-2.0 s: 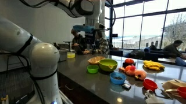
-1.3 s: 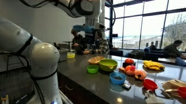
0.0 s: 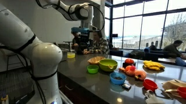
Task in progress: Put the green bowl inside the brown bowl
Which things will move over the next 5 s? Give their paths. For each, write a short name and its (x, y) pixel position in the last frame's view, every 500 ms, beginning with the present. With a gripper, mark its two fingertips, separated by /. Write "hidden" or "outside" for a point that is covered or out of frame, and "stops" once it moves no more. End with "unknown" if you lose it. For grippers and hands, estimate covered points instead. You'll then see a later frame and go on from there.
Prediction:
gripper: (88, 51)/(80, 49) (90, 53)/(83, 49) (94, 57)/(89, 53) (96, 57)/(93, 55) (94, 62)/(94, 59) (89, 62)/(91, 58) (83, 64)/(87, 61) (85, 66)/(89, 63) (86, 69)/(91, 66) (85, 74)/(90, 71) (87, 74)/(88, 73)

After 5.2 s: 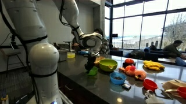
small green bowl: (92, 71) (93, 69) (93, 62) (94, 55) (92, 51) (88, 49) (86, 48) (90, 47) (92, 47) (93, 49) (94, 50)
gripper: (87, 74)/(88, 73) (90, 71)/(90, 70) (93, 63)/(93, 63) (94, 56)/(94, 56) (95, 51)/(94, 51) (90, 49)/(89, 48) (87, 48)/(87, 48) (91, 46)/(91, 46) (93, 47)/(93, 47) (94, 50)/(94, 50) (93, 53)/(93, 53)

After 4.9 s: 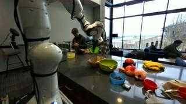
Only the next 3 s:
small green bowl: (94, 50) (94, 50) (94, 50) (95, 53) (95, 59) (95, 62) (95, 62)
gripper: (93, 52)/(93, 52) (92, 52)/(92, 52) (93, 53)/(93, 52) (93, 54)/(94, 54) (93, 56)/(94, 54) (91, 56)/(93, 52) (89, 55)/(91, 50)

